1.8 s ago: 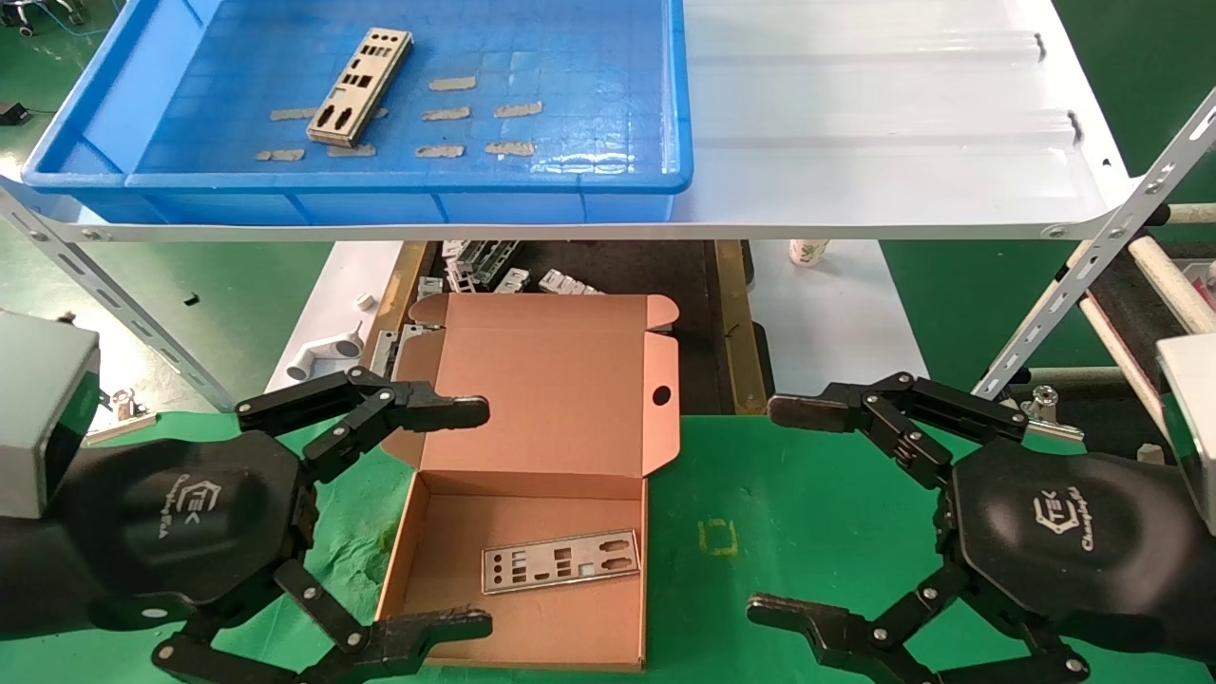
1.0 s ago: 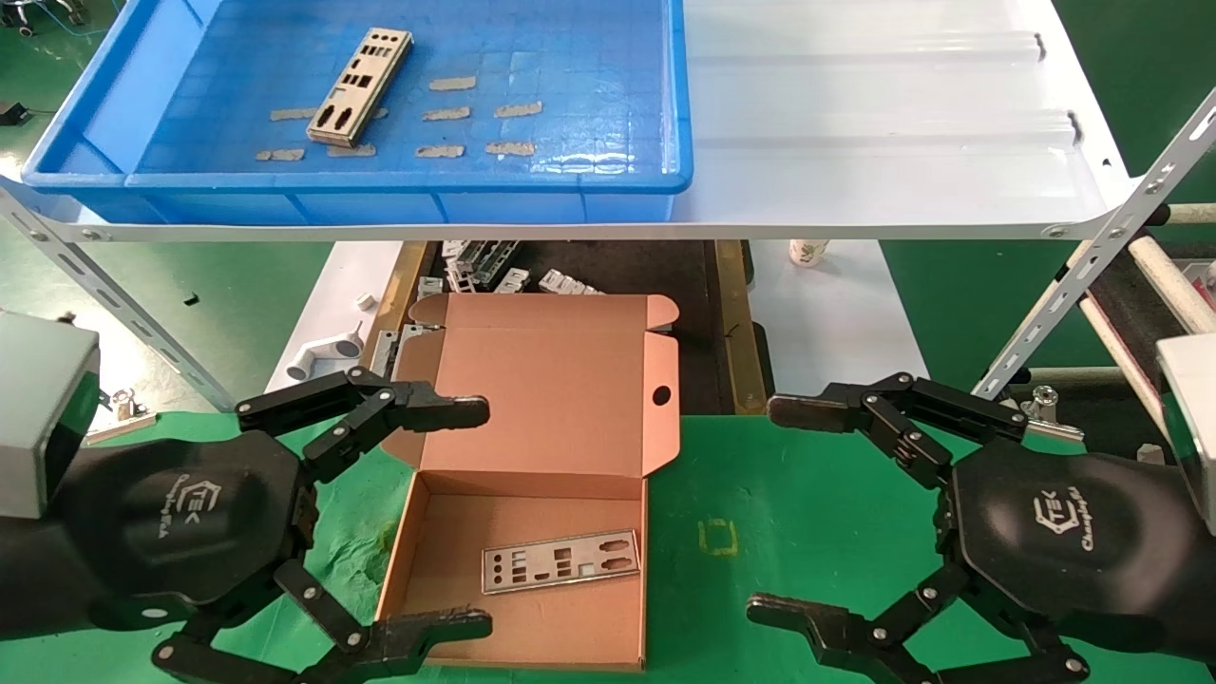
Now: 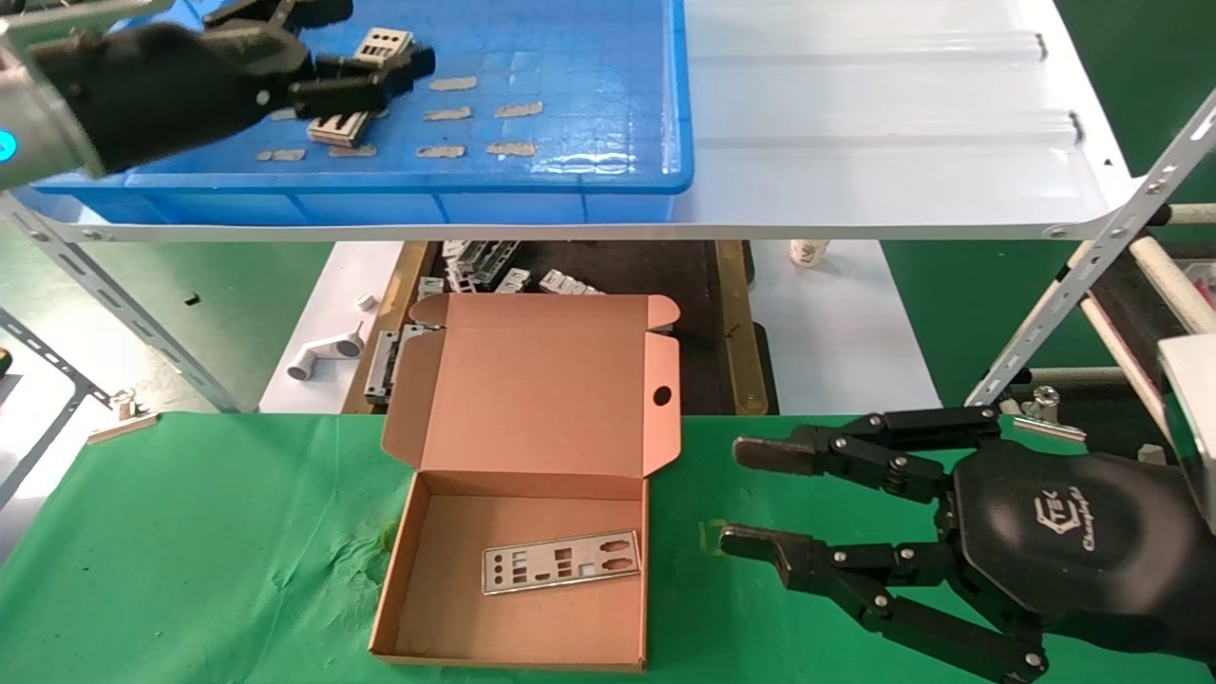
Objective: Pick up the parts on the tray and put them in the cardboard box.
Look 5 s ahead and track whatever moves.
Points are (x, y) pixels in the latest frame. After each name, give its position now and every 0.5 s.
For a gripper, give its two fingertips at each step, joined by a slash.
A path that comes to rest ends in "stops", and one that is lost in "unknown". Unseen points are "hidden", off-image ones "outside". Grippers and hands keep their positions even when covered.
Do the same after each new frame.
silver metal I/O shield plate: (361, 84) (361, 84) (361, 84) (361, 84) (361, 84) (362, 82) (367, 58) (423, 59) (505, 248) (521, 553) (518, 562)
left gripper: (353, 8)/(433, 61) (336, 25)/(421, 68) (323, 42)/(409, 76) (324, 56)/(406, 84) (334, 59)/(398, 82) (345, 59)/(388, 75) (358, 33)/(395, 45) (419, 27)/(447, 54) (505, 210)/(514, 268) (541, 526)/(530, 583) (538, 536)/(530, 588)
right gripper: (735, 450)/(720, 540) (731, 469)/(723, 518) (728, 484)/(726, 502) stops

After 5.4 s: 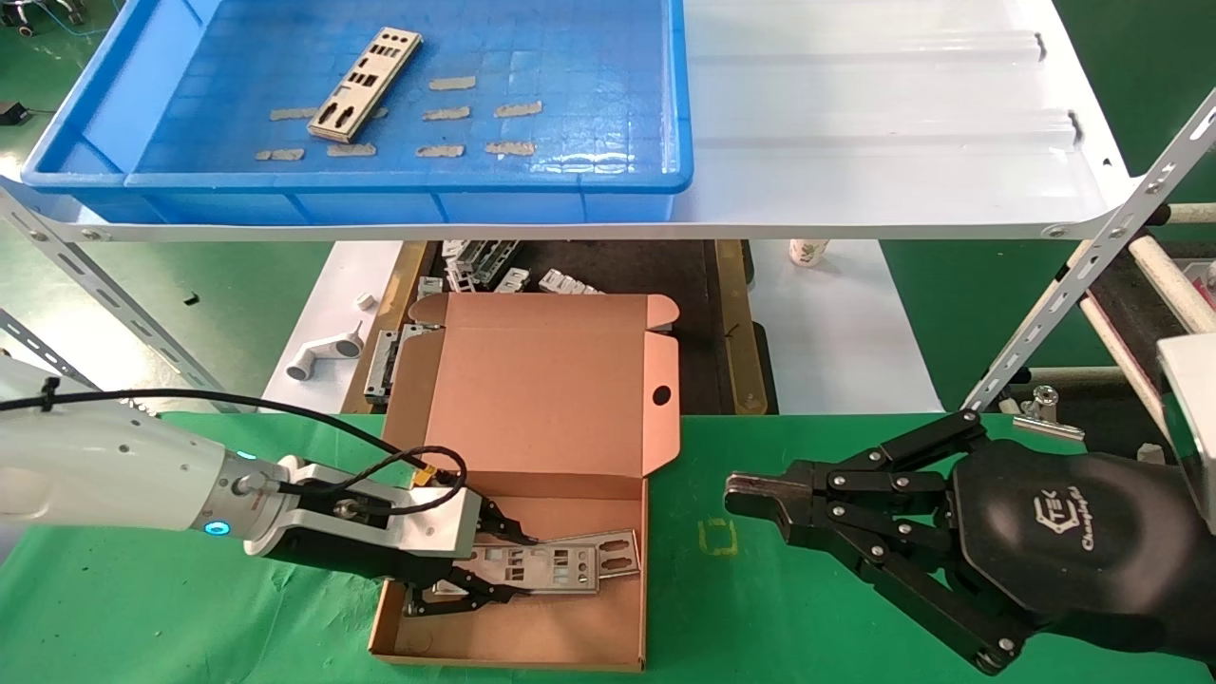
left gripper: (536, 543)/(530, 591) (541, 511)/(540, 590) (546, 479)/(549, 588) (551, 447)/(559, 587) (522, 427)/(528, 601) (492, 408)/(498, 616) (486, 411)/(488, 630) stops
right gripper: (728, 484)/(726, 502) (731, 471)/(725, 518) (735, 457)/(723, 535) (739, 443)/(722, 551) (754, 426)/(735, 580) (769, 408)/(749, 608) stops

